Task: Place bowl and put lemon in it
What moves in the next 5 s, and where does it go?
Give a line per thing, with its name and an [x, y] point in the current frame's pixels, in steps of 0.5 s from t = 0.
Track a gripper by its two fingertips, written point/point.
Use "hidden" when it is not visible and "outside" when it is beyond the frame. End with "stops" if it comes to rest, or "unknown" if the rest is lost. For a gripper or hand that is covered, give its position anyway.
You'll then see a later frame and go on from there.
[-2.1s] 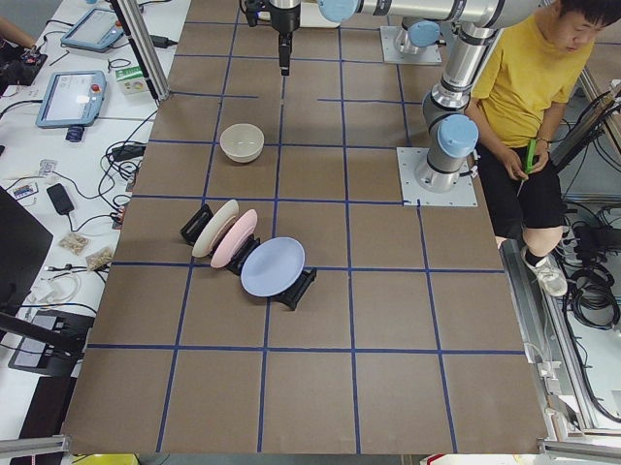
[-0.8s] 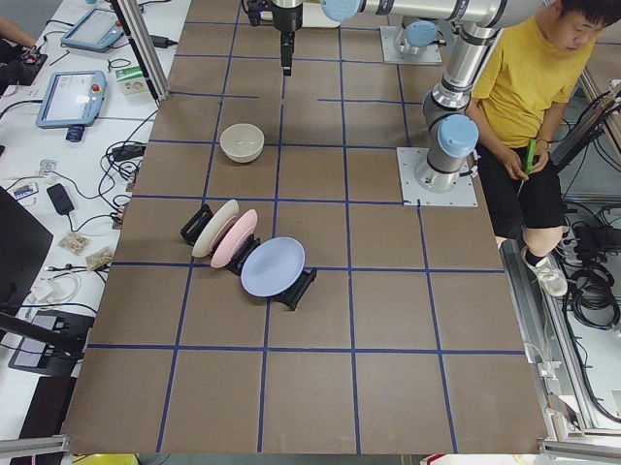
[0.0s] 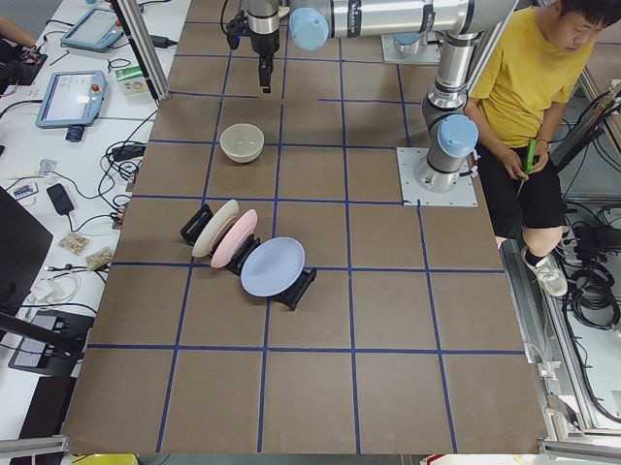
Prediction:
cream bowl: [242, 142] [242, 142] [242, 142] [240, 138] [239, 133] [238, 128] [260, 88] [273, 82] [276, 83] stops
right black gripper: [267, 93]/[266, 85] [247, 125]/[246, 116] [228, 154]/[227, 144] [230, 152]/[229, 144] [232, 150]/[232, 144] [235, 147]/[235, 143] [259, 105]/[259, 101] [274, 98]/[274, 94] [275, 94]/[275, 89] [274, 91]/[274, 85] [273, 88]/[273, 80]

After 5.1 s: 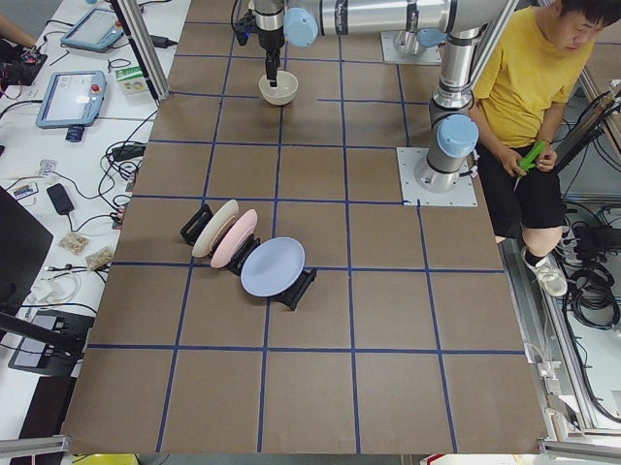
right black gripper: [273, 87]/[273, 79] [276, 83]/[276, 76] [280, 79]/[280, 72] [282, 77]/[282, 71] [284, 76]/[284, 70] [285, 76]/[285, 70] stops

